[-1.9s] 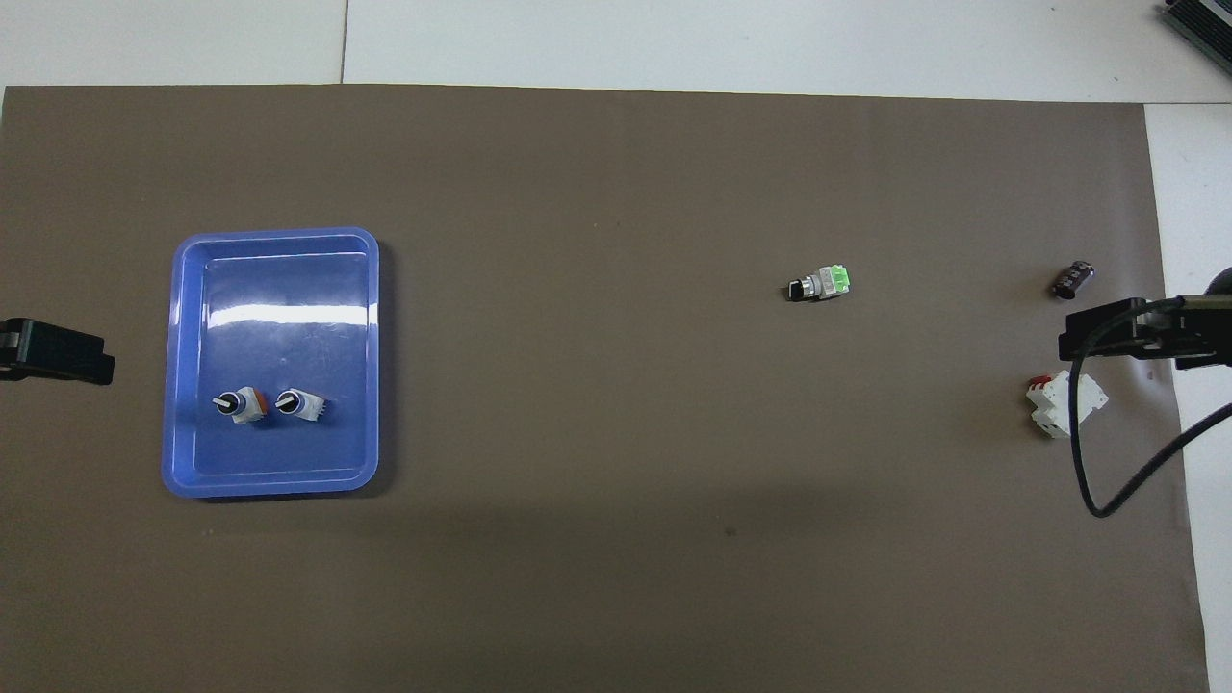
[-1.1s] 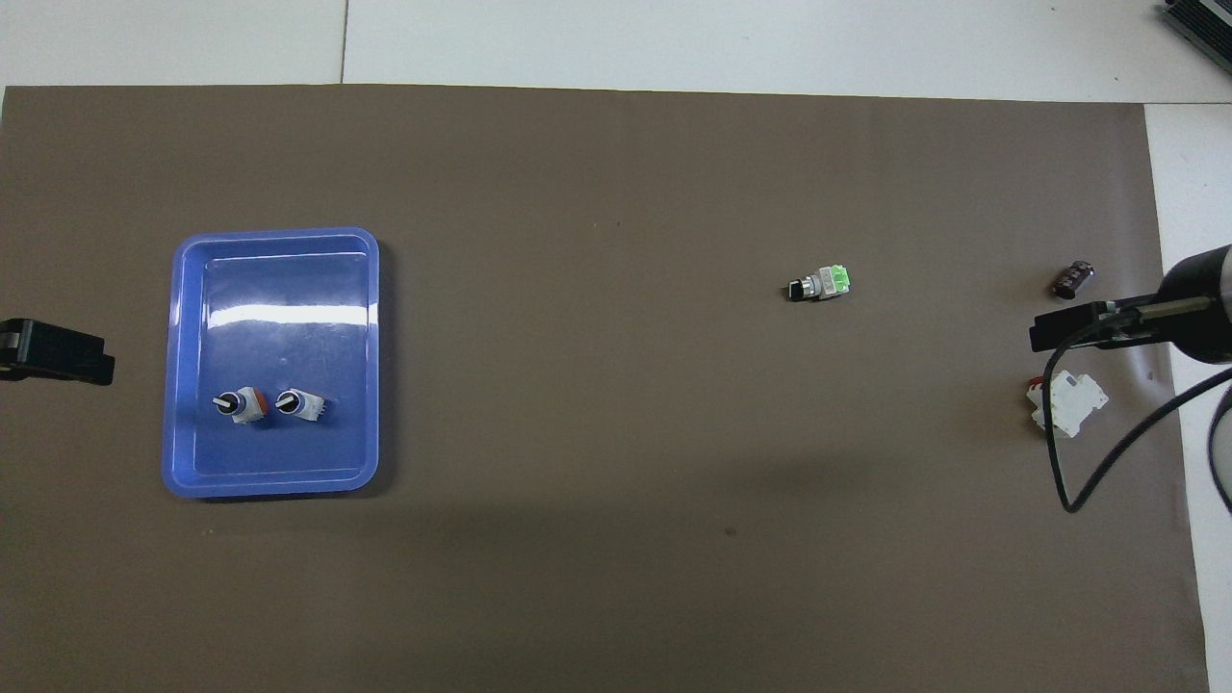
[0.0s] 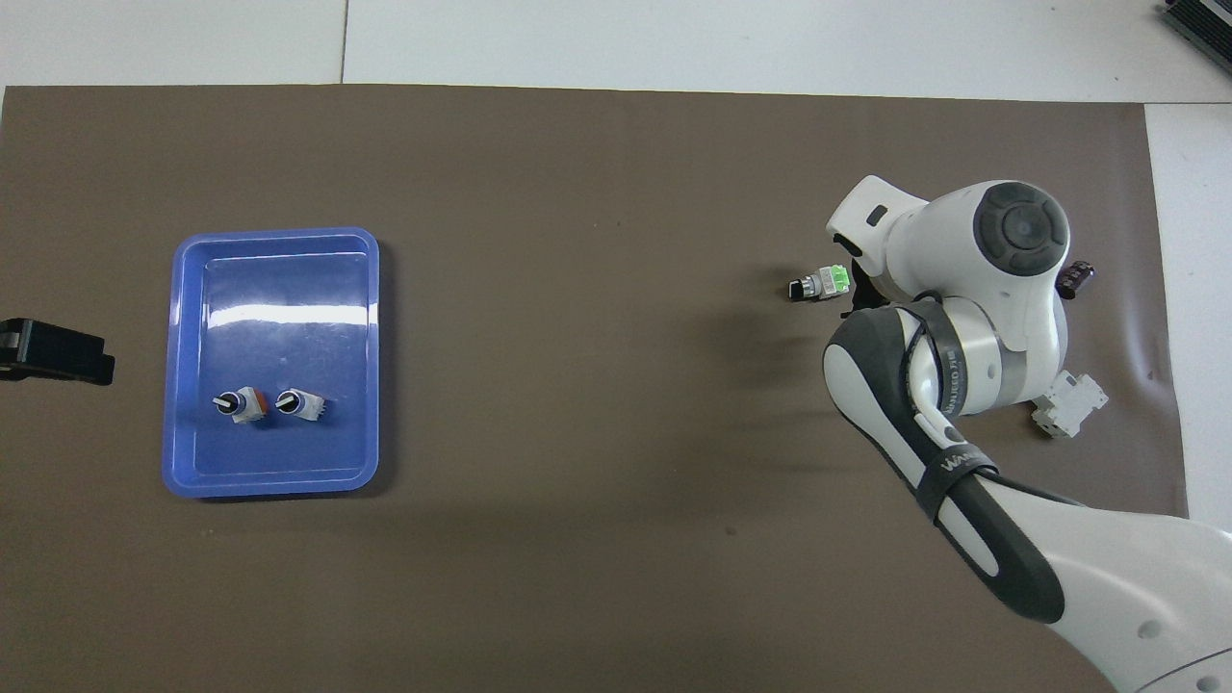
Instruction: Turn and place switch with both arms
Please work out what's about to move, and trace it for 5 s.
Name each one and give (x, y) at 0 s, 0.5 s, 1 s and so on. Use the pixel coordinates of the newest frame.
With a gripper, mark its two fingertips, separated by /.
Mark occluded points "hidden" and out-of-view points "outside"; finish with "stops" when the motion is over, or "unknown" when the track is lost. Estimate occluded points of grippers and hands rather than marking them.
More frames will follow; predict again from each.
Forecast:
green and white rotary switch with black knob: (820, 285) (820, 285) (820, 285) (812, 288) (782, 299) (691, 314) (589, 331) (522, 357) (494, 370) (486, 368) (475, 370)
robot's left gripper: (97, 369)/outside (97, 369)/outside (97, 369)/outside (97, 369)/outside (97, 369)/outside (97, 369)/outside (97, 371)/outside (90, 389)/outside (144, 398)/(32, 462) (185, 339)/(147, 453) (241, 304)/(263, 414)
robot's right gripper: (839, 241)/(846, 311) (821, 256)/(842, 318) (825, 253)/(841, 308) (821, 265)/(832, 303) (809, 283)/(817, 311) (694, 296)/(698, 329) (579, 311)/(579, 351) (510, 345)/(508, 391) (505, 347)/(503, 393) (501, 337)/(498, 384) (488, 342)/(484, 389)

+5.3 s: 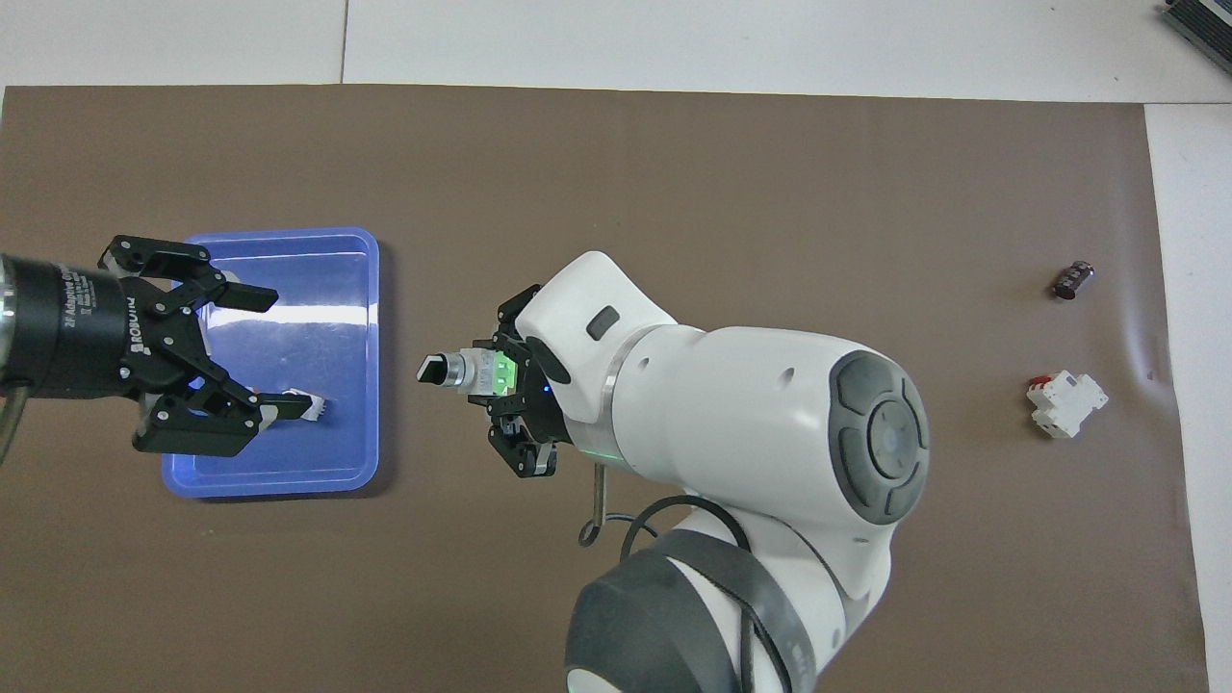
green and white rotary switch with black knob: (470, 372) (470, 372) (470, 372) (470, 372) (470, 372) (472, 370) (472, 370) (475, 375) (475, 386) (470, 403) (466, 415)
robot's left gripper: (268, 302)/(299, 400) (314, 306)/(353, 380) (378, 327)/(406, 369) (397, 360)/(422, 397) (419, 349)/(443, 378) (432, 359)/(442, 372) (431, 360)/(437, 369) (440, 365)/(443, 375) (445, 377)/(444, 388) (445, 397)/(440, 406) (442, 415)/(435, 420)
robot's right gripper: (481, 346)/(478, 393) (481, 346)/(477, 393) (481, 345)/(477, 392) (481, 345)/(477, 392) (481, 345)/(477, 392) (483, 344)/(478, 391) (482, 344)/(478, 391) (485, 349)/(481, 395) (486, 359)/(483, 406) (481, 375)/(478, 421) (476, 390)/(475, 435)

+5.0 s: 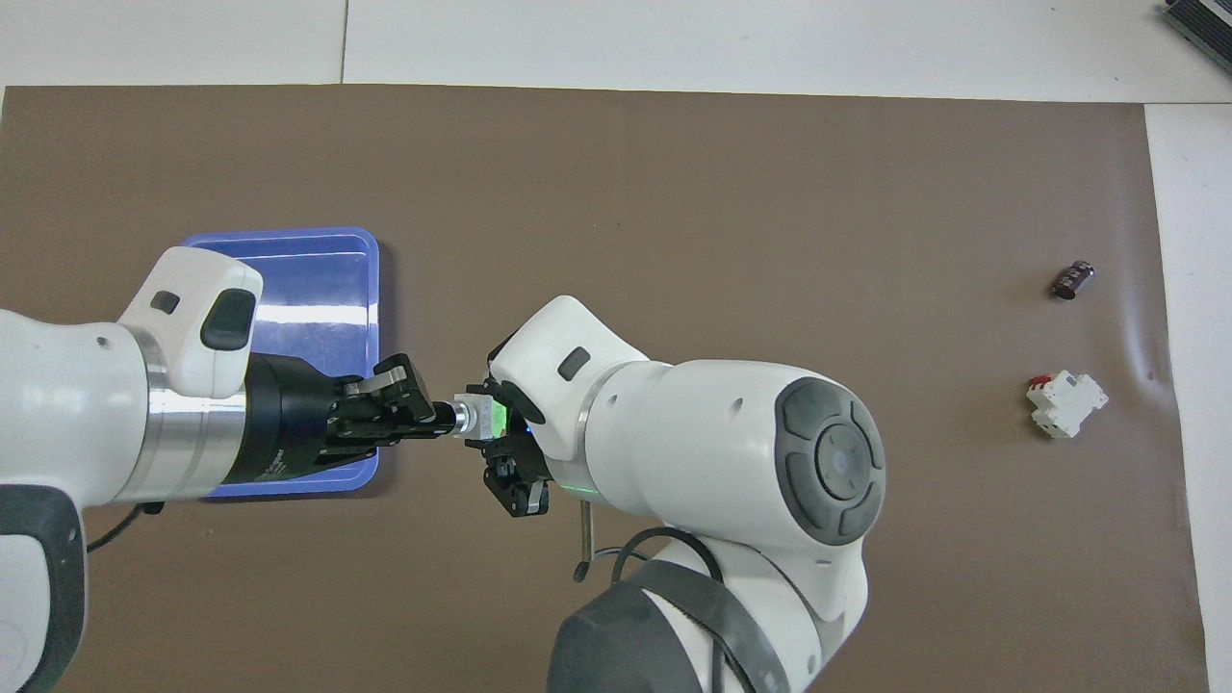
green and white rotary switch with black knob: (466, 416) (461, 421) (460, 426) (459, 454) (416, 466) (322, 427) (269, 364) (267, 337) (270, 356) (274, 368) (275, 366)
robot's left gripper: (442, 415)/(434, 421) (436, 421)/(428, 425) (435, 421)/(427, 426) (431, 439)/(423, 443) (401, 464)/(392, 467) (285, 422)/(275, 422) (234, 362)/(225, 361) (247, 327)/(239, 326) (249, 350)/(241, 349) (267, 345)/(216, 336) (252, 329)/(166, 313)
robot's right gripper: (476, 390)/(474, 436) (471, 395)/(470, 441) (471, 395)/(469, 441) (492, 345)/(481, 448) (664, 222)/(631, 318) (785, 199)/(711, 259) (969, 256)/(876, 271) (1147, 300)/(1036, 299) (1141, 331)/(1036, 322) (1149, 349)/(1042, 340) (1165, 361)/(1056, 351)

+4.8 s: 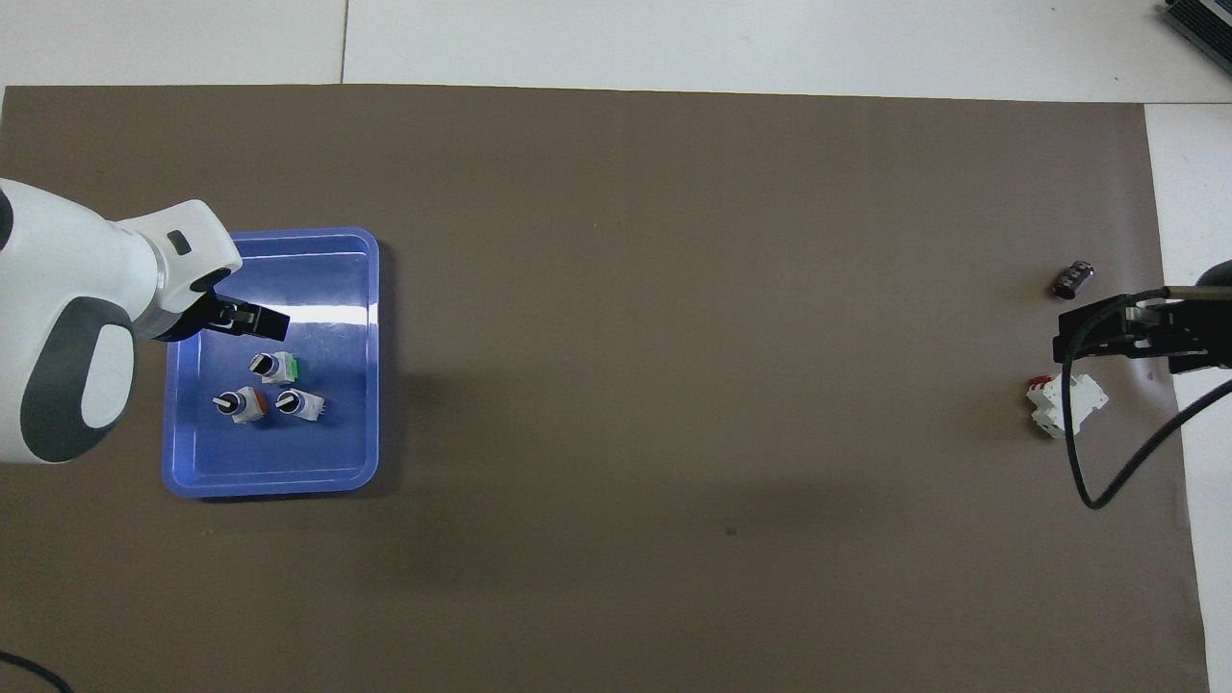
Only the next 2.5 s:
robot's left gripper: (272, 327)/(192, 311) (185, 331)/(84, 314) (125, 321)/(13, 307) (94, 325)/outside (76, 340)/outside (84, 342)/outside

